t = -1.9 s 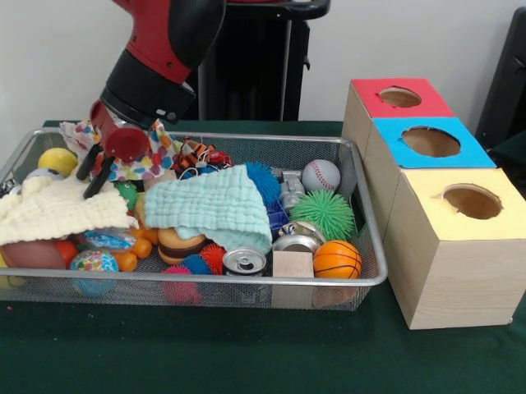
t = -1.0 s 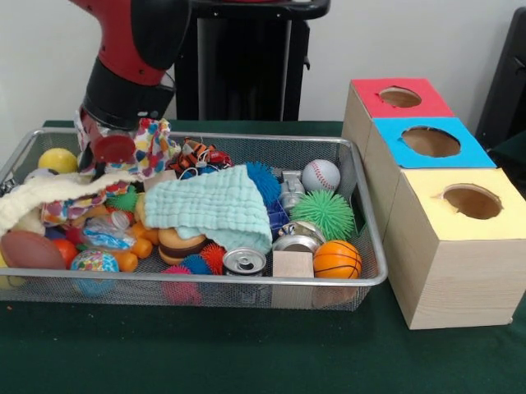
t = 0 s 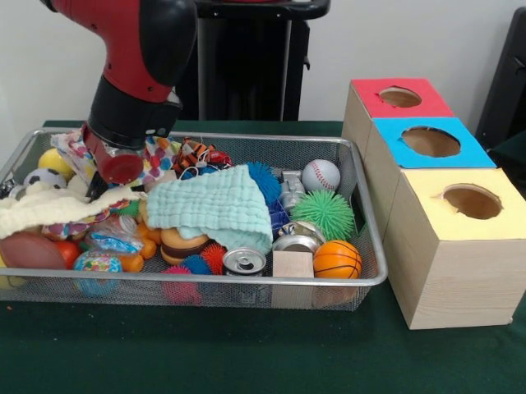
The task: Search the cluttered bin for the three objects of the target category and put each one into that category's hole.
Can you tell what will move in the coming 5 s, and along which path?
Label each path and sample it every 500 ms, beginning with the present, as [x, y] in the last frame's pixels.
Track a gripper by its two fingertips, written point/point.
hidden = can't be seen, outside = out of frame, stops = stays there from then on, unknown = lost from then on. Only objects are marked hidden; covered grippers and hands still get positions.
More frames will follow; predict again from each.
cream cloth: [59, 209] [67, 198] [76, 160] [117, 152] [160, 157] [170, 156] stops
polka-dot wrapping paper: [122, 157] [136, 142] [181, 126] [221, 124] [275, 131] [302, 163] [302, 163] [301, 162] stops
crumpled multicolored paper: [83, 218] [82, 210] [98, 177] [105, 174] [126, 184] stops
gripper: [85, 205]/[85, 205] [103, 184]/[103, 184] [130, 131]/[130, 131] [173, 136]/[173, 136] [225, 157]/[225, 157] [259, 173]/[250, 160] [260, 188]/[247, 168] [265, 177]/[253, 156] [283, 167]/[270, 144] [264, 201]/[247, 177] [206, 209]/[188, 183]

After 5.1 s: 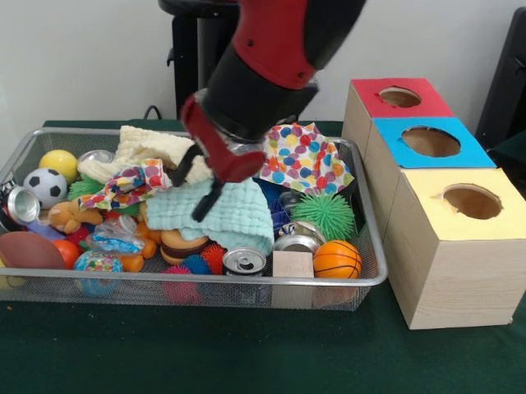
crumpled multicolored paper: [127, 185] [127, 185] [127, 185] [127, 185] [127, 186] [126, 186] [124, 186] [121, 184] [119, 180] [117, 179] [114, 182]
crushed plastic bottle: [114, 235] [114, 235] [116, 235] [117, 236] [119, 234] [128, 225] [127, 223] [118, 225] stops
gripper: [196, 210]/[178, 184] [75, 244]/[62, 219] [61, 266]/[50, 243] [76, 267]/[64, 244] [92, 266]/[79, 243] [145, 250]/[131, 227] [157, 254]/[142, 231] [154, 258]/[140, 236] [152, 238]/[139, 215] [143, 217]/[132, 193] [138, 239]/[125, 215]

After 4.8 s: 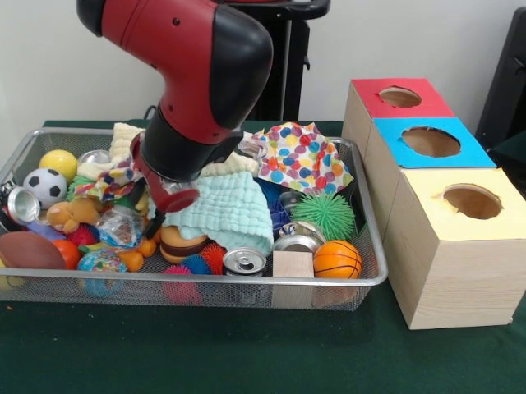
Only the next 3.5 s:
crushed plastic bottle: [120, 227] [113, 228] [101, 225] [98, 224] [83, 218] [61, 218] [60, 226] [60, 226]
small brown teddy bear: [72, 213] [69, 214] [59, 211] [57, 210] [55, 207] stops
gripper: [140, 227]/[128, 203] [135, 238]/[122, 214] [123, 237]/[111, 212] [119, 237]/[107, 212] [103, 222]/[91, 196] [41, 163]/[41, 163] [31, 170]/[31, 170] [29, 173]/[27, 164]

